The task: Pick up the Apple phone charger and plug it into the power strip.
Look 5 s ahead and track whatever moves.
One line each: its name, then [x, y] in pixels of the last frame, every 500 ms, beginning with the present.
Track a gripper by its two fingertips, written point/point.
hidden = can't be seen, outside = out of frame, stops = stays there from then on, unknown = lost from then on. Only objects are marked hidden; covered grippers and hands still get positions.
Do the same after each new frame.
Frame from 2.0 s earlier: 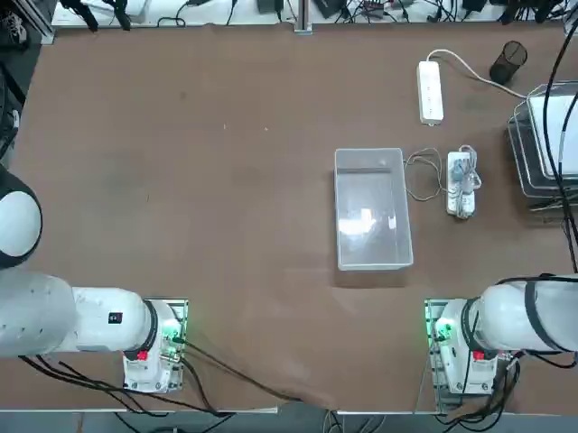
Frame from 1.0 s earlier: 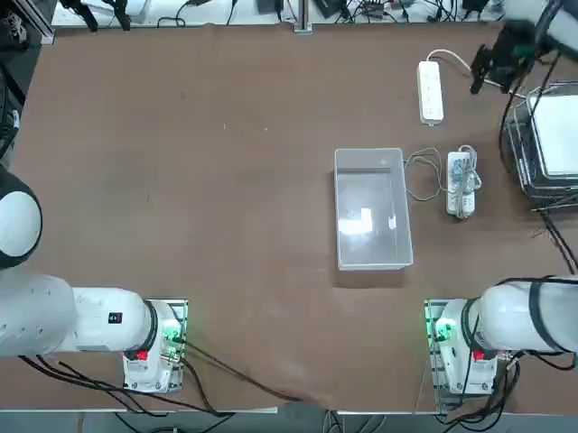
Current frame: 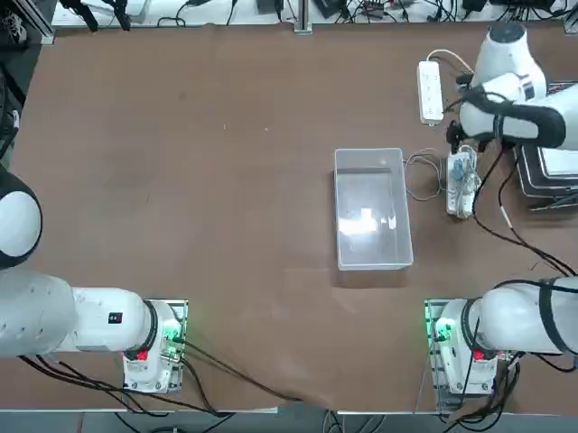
small light-blue phone charger with white cable: [459, 170] [459, 170] [459, 170] [459, 170] [459, 170] [460, 168] [463, 166] [463, 159] [453, 127] [443, 107] [436, 102]
right gripper: [453, 152]/[480, 152] [448, 162]/[474, 161] [445, 166]/[471, 166] [447, 168]/[469, 168] [449, 171]/[467, 170] [452, 171]/[468, 170] [455, 168]/[471, 167] [456, 160]/[471, 159] [446, 127]/[461, 127] [436, 106]/[451, 107] [430, 101]/[444, 103]

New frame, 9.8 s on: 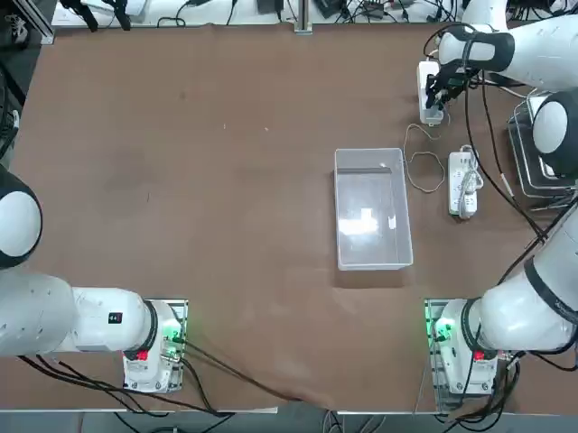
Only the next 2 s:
right gripper: [427, 107]/[442, 109] [426, 93]/[448, 95] [443, 54]/[469, 57] [465, 32]/[494, 34] [476, 24]/[507, 26]

